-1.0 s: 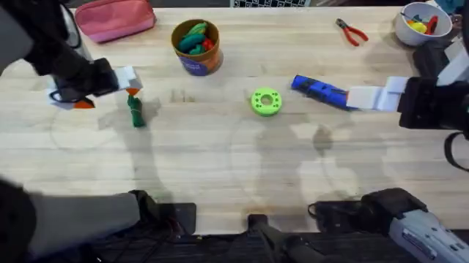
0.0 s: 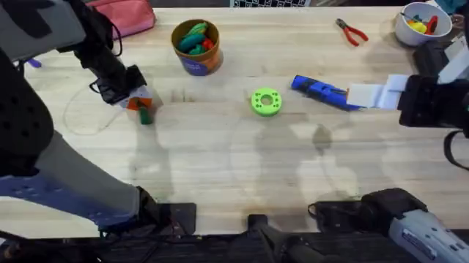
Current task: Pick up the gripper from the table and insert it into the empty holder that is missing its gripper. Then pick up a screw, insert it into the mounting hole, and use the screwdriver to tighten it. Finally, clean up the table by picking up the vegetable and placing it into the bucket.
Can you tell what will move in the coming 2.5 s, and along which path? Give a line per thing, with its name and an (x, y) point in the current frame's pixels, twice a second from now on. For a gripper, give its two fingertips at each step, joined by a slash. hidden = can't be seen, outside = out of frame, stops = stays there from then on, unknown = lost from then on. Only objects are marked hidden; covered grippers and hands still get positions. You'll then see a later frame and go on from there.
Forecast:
green toy vegetable: (144, 110) (138, 80) (177, 18) (200, 36) (204, 35) (210, 34)
left gripper: (138, 110)/(147, 106) (133, 77)/(143, 75) (172, 7)/(182, 8) (196, 27)/(205, 27) (192, 28)/(213, 28) (171, 18)/(213, 17)

